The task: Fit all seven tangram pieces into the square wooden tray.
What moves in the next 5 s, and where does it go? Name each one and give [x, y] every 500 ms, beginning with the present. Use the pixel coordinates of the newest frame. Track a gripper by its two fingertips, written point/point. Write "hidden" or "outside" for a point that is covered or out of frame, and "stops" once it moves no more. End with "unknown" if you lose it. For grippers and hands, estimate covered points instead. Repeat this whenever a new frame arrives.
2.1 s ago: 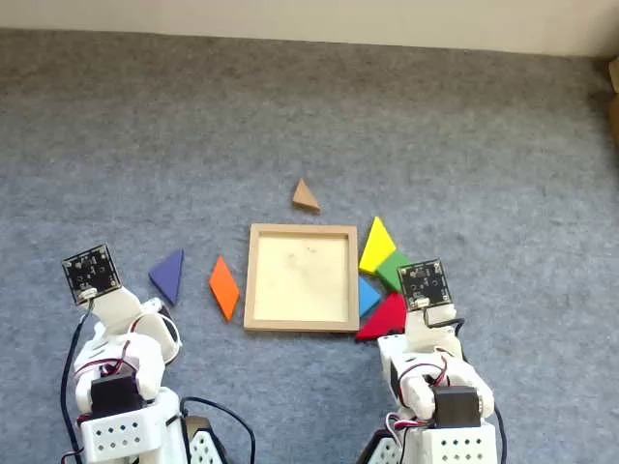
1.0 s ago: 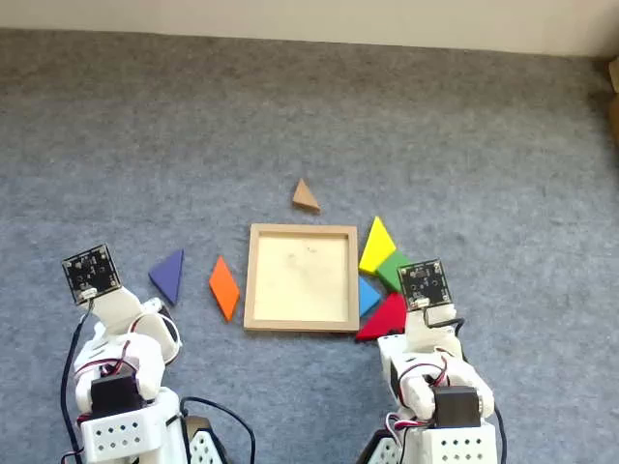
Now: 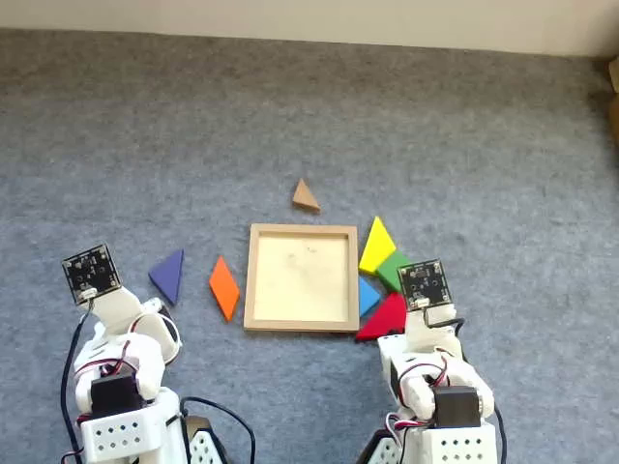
red large triangle: [396, 320] [396, 320] [396, 320] [396, 320] [396, 320] [396, 320] [401, 320] [406, 321] [426, 319] [432, 321] [431, 316]
right gripper: [410, 334]/[419, 334] [414, 333]/[423, 332] [432, 292]/[441, 289] [440, 280]/[449, 278] [422, 291]/[430, 293] [405, 299]/[414, 302] [406, 303]/[414, 307] [412, 303]/[421, 307] [423, 308]/[432, 308] [426, 311]/[434, 306] [412, 293]/[431, 294]

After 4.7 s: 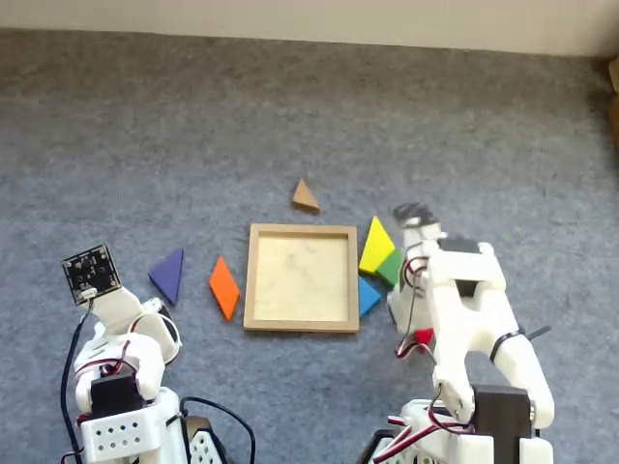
right gripper: [424, 302]/[434, 297] [404, 287]/[428, 293] [406, 293]/[438, 304] [407, 296]/[438, 310] [407, 296]/[438, 310] [408, 297]/[439, 309] [409, 299]/[440, 308] [410, 300]/[440, 308] [412, 302]/[441, 308] [413, 305]/[443, 308] [415, 307]/[445, 307]

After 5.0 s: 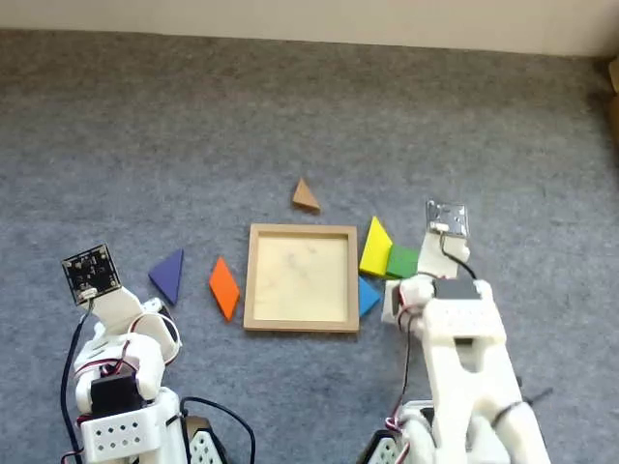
green square: [405, 262] [405, 262] [405, 262] [406, 262] [408, 262] [409, 262] [409, 262] [409, 262] [409, 262] [409, 262] [419, 261]
right gripper: [415, 307]/[445, 307] [383, 296]/[413, 295] [351, 284]/[381, 284] [331, 278]/[361, 278] [330, 279]/[360, 281] [328, 279]/[358, 281] [326, 278]/[356, 279] [326, 275]/[358, 276] [332, 263]/[366, 261] [372, 249]/[406, 243] [398, 257]/[426, 252]

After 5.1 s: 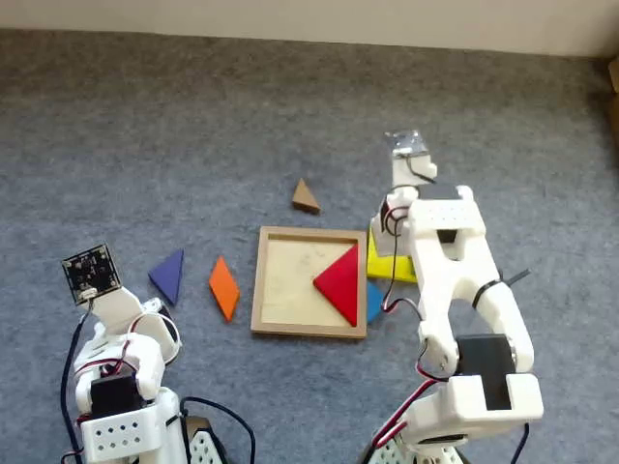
green square: [422, 261] [428, 261] [429, 262] [428, 262] [422, 259] [392, 265] [344, 290] [322, 299] [317, 304] hidden hidden
right gripper: [401, 259]/[428, 255] [413, 256]/[445, 258] [414, 257]/[445, 262] [413, 257]/[444, 264] [407, 256]/[437, 260] [376, 266]/[407, 261] [330, 295]/[358, 283] [309, 306]/[335, 289] [305, 312]/[330, 294] stops

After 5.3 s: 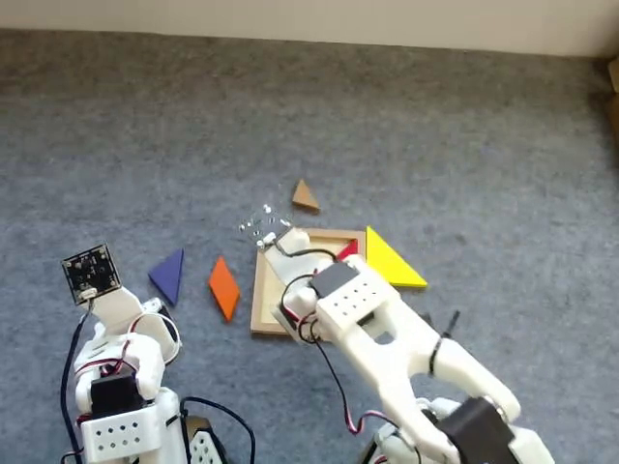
yellow large triangle: [387, 264] [387, 264] hidden [387, 264] [399, 257] [409, 251] stops
right gripper: [302, 315]/[326, 295] [298, 315]/[325, 293] [351, 290]/[381, 274] [378, 282]/[410, 272] [390, 270]/[422, 261] [399, 260]/[431, 252] [397, 261]/[428, 251] [394, 262]/[425, 251] stops

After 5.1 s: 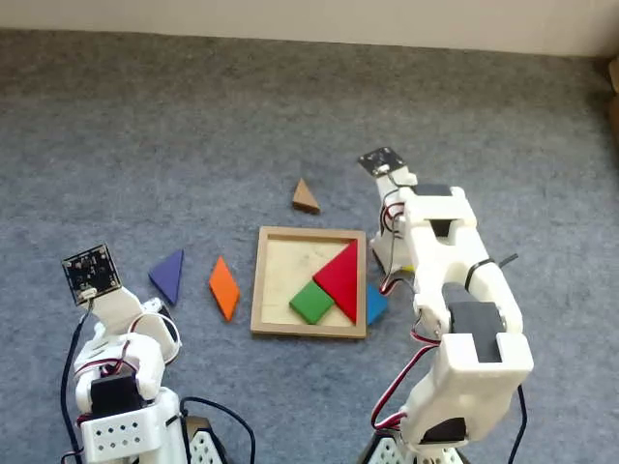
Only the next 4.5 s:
yellow large triangle: [407, 251] hidden hidden hidden [381, 240] [381, 240] [381, 240] [380, 241] [380, 243] [386, 245]
right gripper: [396, 261]/[421, 248] [396, 255]/[421, 242] [370, 258]/[394, 242] [340, 270]/[357, 246] [358, 243]/[389, 226] [380, 226]/[413, 218] [370, 241]/[401, 230] [362, 251]/[393, 237] [361, 254]/[392, 240] [370, 257]/[400, 242]

